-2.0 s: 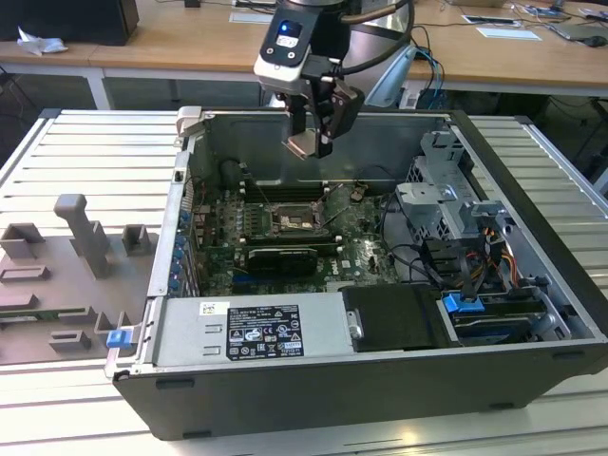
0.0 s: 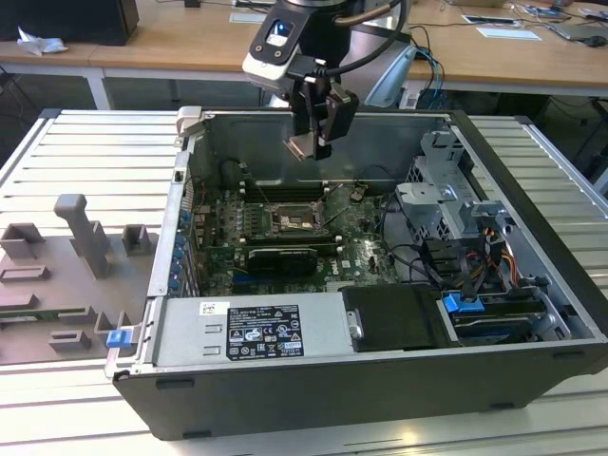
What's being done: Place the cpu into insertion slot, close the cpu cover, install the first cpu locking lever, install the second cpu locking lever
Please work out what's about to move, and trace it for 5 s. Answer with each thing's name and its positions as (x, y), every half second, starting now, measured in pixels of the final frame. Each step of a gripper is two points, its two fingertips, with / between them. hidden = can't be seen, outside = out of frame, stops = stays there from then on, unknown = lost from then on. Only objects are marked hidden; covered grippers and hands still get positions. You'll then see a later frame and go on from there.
square silver CPU: (306, 145) (306, 145) (307, 146) (307, 147) (308, 148) (308, 150) (308, 152) (307, 157) (306, 166) (306, 171) (305, 174)
gripper: (319, 162)/(302, 143) (319, 162)/(303, 143) (319, 163)/(304, 144) (318, 165)/(306, 144) (316, 166)/(308, 145) (316, 167)/(309, 146) (316, 170)/(309, 149) (315, 176)/(309, 155) (314, 184)/(308, 163) (313, 188)/(307, 167) (313, 191)/(307, 170)

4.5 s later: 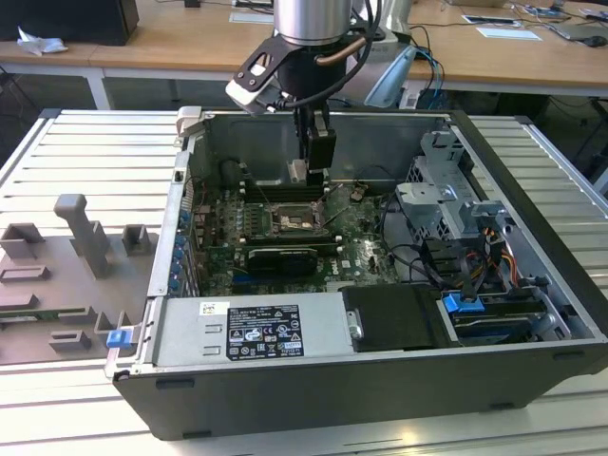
square silver CPU: (306, 171) (305, 174) (305, 177) (304, 181) (304, 185) (302, 191) (302, 193) (301, 194) (300, 195) stops
gripper: (313, 188)/(307, 167) (313, 191)/(307, 170) (312, 194)/(306, 173) (311, 198)/(306, 177) (310, 202)/(305, 181) (309, 207)/(304, 187) (308, 209)/(302, 188) (306, 210)/(302, 189) (306, 212)/(302, 191) stops

